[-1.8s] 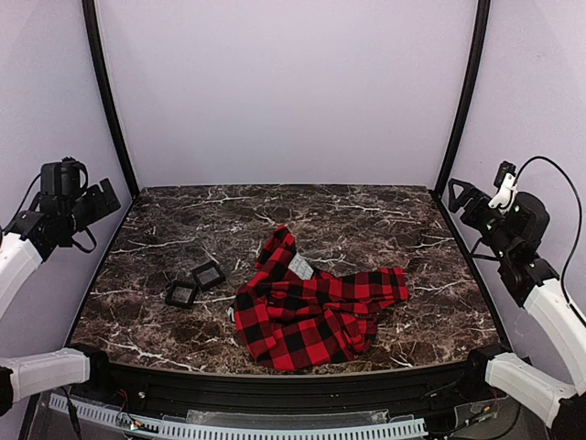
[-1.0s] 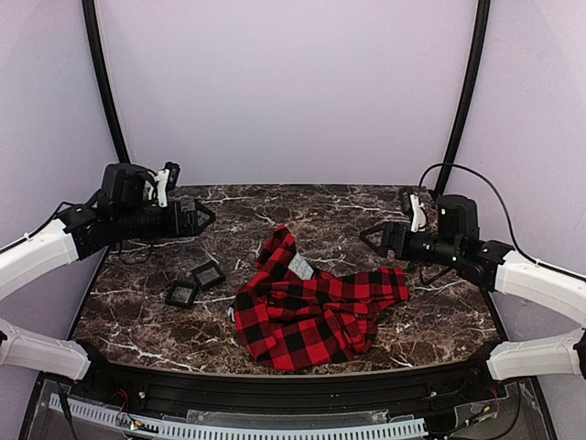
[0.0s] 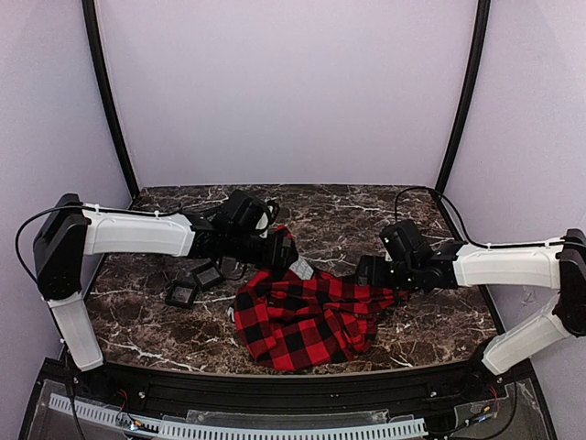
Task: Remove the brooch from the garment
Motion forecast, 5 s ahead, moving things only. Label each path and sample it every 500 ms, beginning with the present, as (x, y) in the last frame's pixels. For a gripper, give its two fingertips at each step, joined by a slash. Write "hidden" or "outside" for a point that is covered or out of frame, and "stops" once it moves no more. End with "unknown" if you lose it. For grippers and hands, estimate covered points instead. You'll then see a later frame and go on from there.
red and black plaid shirt: (307, 312) (307, 311) (307, 296) (312, 227) (333, 282) (337, 296) (337, 297) (334, 297) (326, 301) stops
left gripper: (297, 249)/(293, 264) (285, 254)/(284, 262) (273, 236)/(273, 241) (243, 155)/(242, 159) (263, 207)/(262, 211) (267, 232)/(264, 243) (272, 241)/(261, 252) (259, 254)/(252, 261) (242, 263)/(241, 267) (248, 256)/(242, 266) (261, 249)/(247, 268)
right gripper: (356, 270)/(357, 281) (379, 280)/(380, 289) (394, 266)/(394, 272) (448, 180)/(447, 185) (452, 205)/(454, 213) (410, 237)/(414, 249) (379, 265)/(382, 278) (365, 282)/(367, 290) (354, 311)/(355, 317) (353, 319)/(356, 328) (366, 307)/(372, 322)

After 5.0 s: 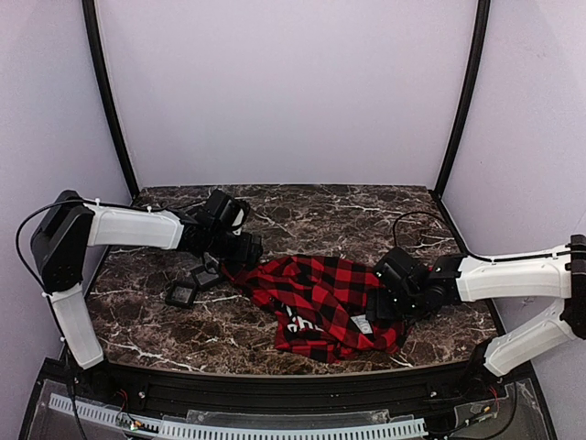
red and black plaid shirt: (324, 304) (326, 304) (327, 300) (315, 245) (287, 209) (292, 282) (291, 304) (297, 305) (302, 305) stops
dark patterned round brooch: hidden hidden hidden hidden (167, 254) (221, 284) (235, 288) stops
pale pinkish round brooch: hidden hidden hidden (259, 236) (252, 215) (286, 271) (298, 289) stops
left gripper: (261, 249)/(247, 269) (251, 265)/(239, 275) (242, 261)/(238, 267) (206, 158)/(204, 162) (180, 85)/(179, 91) (259, 178)/(258, 183) (282, 215)/(279, 218) (262, 232)/(259, 237) (240, 249)/(236, 257) (223, 267)/(217, 277) (224, 277)/(216, 287)
right gripper: (366, 307)/(372, 322) (387, 307)/(394, 318) (396, 288)/(398, 295) (448, 196)/(447, 201) (478, 162)/(477, 168) (439, 242)/(439, 248) (431, 267)/(432, 272) (400, 262)/(402, 271) (363, 261)/(366, 272) (303, 289)/(308, 301) (274, 317)/(284, 330)

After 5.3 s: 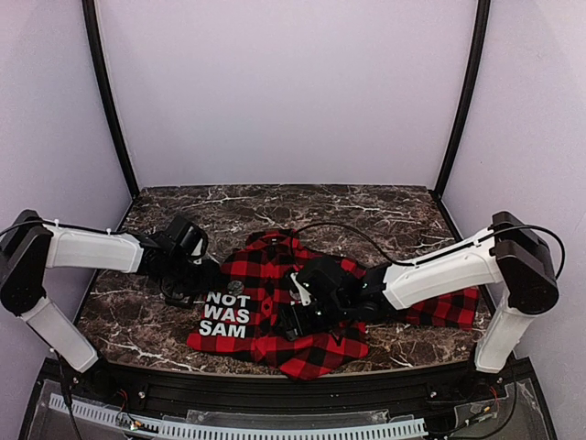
red and black plaid shirt: (302, 306) (302, 306) (309, 306) (316, 306) stops
dark patterned round brooch: (235, 288) (235, 288) (241, 294) (246, 299) (247, 301) (247, 297) (253, 285) (259, 272) hidden hidden hidden
left gripper: (225, 280)/(217, 290) (225, 282)/(219, 291) (229, 288)/(224, 295) (233, 294)/(230, 300) (234, 297)/(231, 303) (236, 291)/(234, 296) (243, 278)/(241, 281) (249, 264)/(248, 268) stops
right gripper: (276, 325)/(287, 339) (295, 337)/(305, 350) (310, 326)/(319, 339) (324, 314)/(333, 328) (302, 306)/(312, 320) (282, 300)/(290, 316) (268, 286)/(274, 300) (258, 271)/(262, 283) (258, 270)/(263, 283) (258, 269)/(265, 283) (263, 272)/(268, 286)

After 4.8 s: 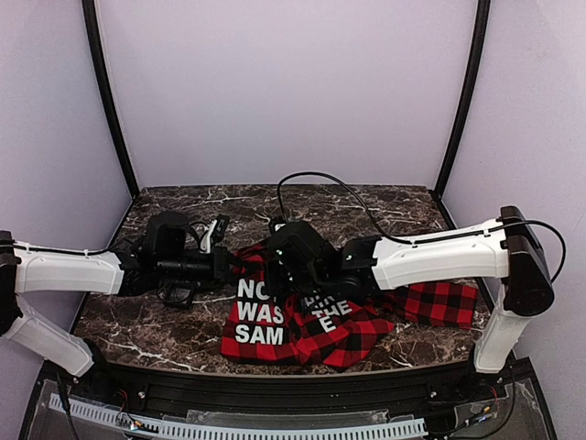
dark patterned round brooch: hidden (269, 271) (272, 274) (262, 269) (251, 289) hidden hidden hidden hidden hidden hidden
left gripper: (251, 265)/(250, 269) (248, 271)/(247, 275) (249, 273)/(248, 277) (245, 271)/(244, 275) (239, 285)/(237, 290) (246, 292)/(240, 298) (253, 299)/(243, 306) (255, 290)/(244, 298) (254, 302)/(238, 310) (251, 308)/(233, 316) (252, 313)/(234, 321)
right gripper: (260, 271)/(266, 287) (269, 273)/(272, 284) (272, 273)/(274, 281) (265, 269)/(270, 286) (278, 278)/(283, 292) (303, 278)/(307, 292) (329, 278)/(331, 292) stops

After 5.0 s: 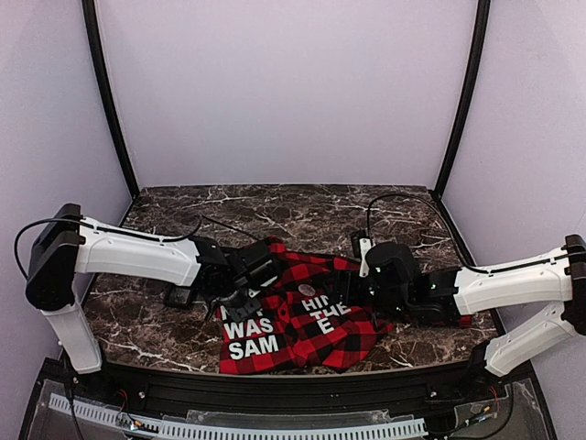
dark patterned round brooch: hidden hidden hidden (243, 302) (243, 302) (243, 302) (243, 302) (242, 301) (241, 301) (243, 291) (253, 275)
left gripper: (252, 313)/(234, 321) (251, 317)/(235, 324) (246, 302)/(234, 309) (234, 287)/(224, 294) (230, 282)/(223, 287) (231, 298)/(226, 301) (230, 299)/(225, 301) (230, 299)/(225, 301) (229, 299)/(224, 301) (231, 276)/(223, 281) (234, 278)/(221, 295)
right gripper: (326, 281)/(329, 295) (328, 283)/(331, 297) (333, 279)/(335, 293) (293, 285)/(295, 292) (255, 291)/(257, 298) (245, 297)/(248, 306) (244, 298)/(248, 307) (243, 298)/(247, 306) (244, 299)/(246, 304) (248, 288)/(249, 292) (258, 275)/(259, 280)

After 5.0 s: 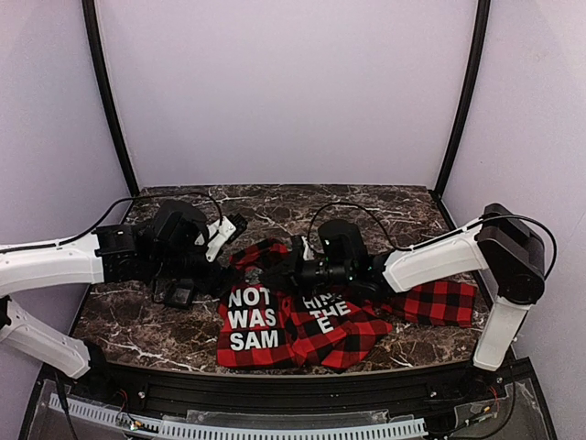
dark patterned round brooch: (254, 274) (257, 277) hidden hidden hidden hidden (272, 280) (269, 271) stops
left gripper: (234, 279)/(221, 296) (244, 287)/(225, 309) (256, 289)/(235, 314) (262, 285)/(247, 308) (264, 283)/(254, 301) (261, 279)/(255, 288) (270, 277)/(268, 282) (268, 266)/(267, 271) (267, 262)/(265, 266) stops
right gripper: (259, 274)/(260, 279) (264, 275)/(265, 279) (266, 273)/(267, 278) (267, 273)/(268, 278) (277, 267)/(280, 276) (301, 254)/(310, 272) (305, 259)/(306, 264) (285, 269)/(286, 274) (275, 275)/(276, 279) stops

